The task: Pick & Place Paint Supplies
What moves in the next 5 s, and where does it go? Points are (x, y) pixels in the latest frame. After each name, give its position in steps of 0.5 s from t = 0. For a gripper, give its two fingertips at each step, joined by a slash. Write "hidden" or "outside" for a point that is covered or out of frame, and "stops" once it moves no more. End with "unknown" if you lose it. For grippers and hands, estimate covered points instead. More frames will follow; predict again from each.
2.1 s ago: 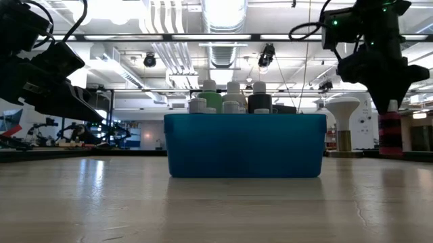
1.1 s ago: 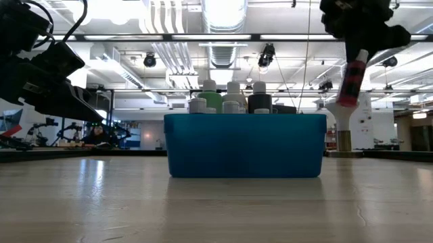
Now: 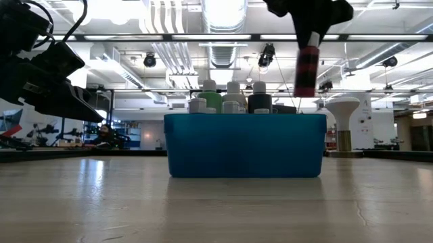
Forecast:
red paint bottle with black stripes: (307, 66) (285, 80) (268, 95) (266, 109) (267, 119) (267, 128) (266, 133) stops
robot's right gripper: (306, 51)/(313, 54) (279, 54)/(287, 57) (264, 78)/(273, 80) (261, 91)/(270, 92) (260, 106)/(270, 107) (261, 110)/(270, 110) (260, 116)/(270, 117) (260, 116)/(269, 117) (261, 117)/(271, 118) (257, 117)/(273, 119) (257, 111)/(274, 113)

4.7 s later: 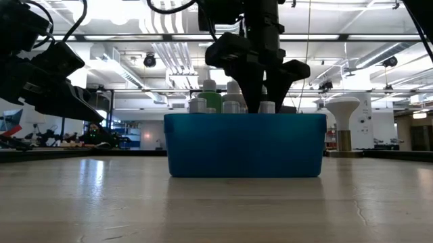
robot's right gripper: (256, 115)/(273, 117) (260, 104)/(277, 106) (292, 45)/(307, 51) (360, 53)/(370, 55) (418, 68)/outside outside outside outside outside outside outside

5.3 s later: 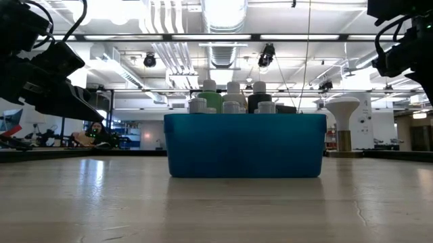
pink paint bottle with black stripes: hidden hidden hidden hidden (374, 82) (332, 59) (285, 64) (260, 80) (259, 98) (258, 115) (257, 128)
robot's right gripper: outside outside outside (405, 86)/(414, 89) (376, 61)/(384, 64) (332, 34)/(342, 37) (279, 40)/(291, 44) (254, 62)/(267, 65) (255, 79)/(268, 80) (252, 94)/(266, 96) (249, 107)/(264, 108)

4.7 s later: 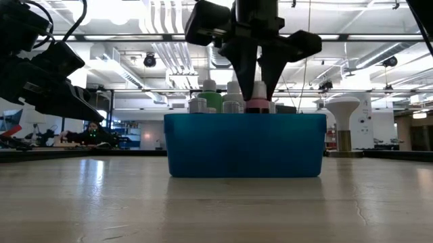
pink paint bottle with black stripes: (258, 122) (256, 133) stops
robot's right gripper: (252, 99)/(265, 100) (251, 111)/(264, 112) (249, 110)/(265, 112) (245, 109)/(269, 111) (247, 99)/(270, 101) (247, 77)/(267, 80) (243, 39)/(260, 44) outside outside outside (275, 34)/(275, 34)

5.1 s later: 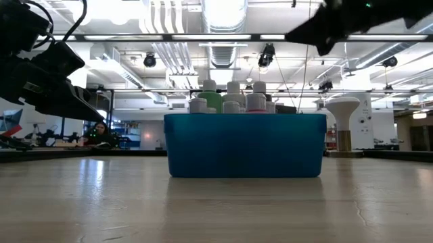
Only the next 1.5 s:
robot's right gripper: (280, 37)/(280, 37) (312, 45)/(312, 45) (321, 74)/(321, 74) (326, 97)/(326, 97)

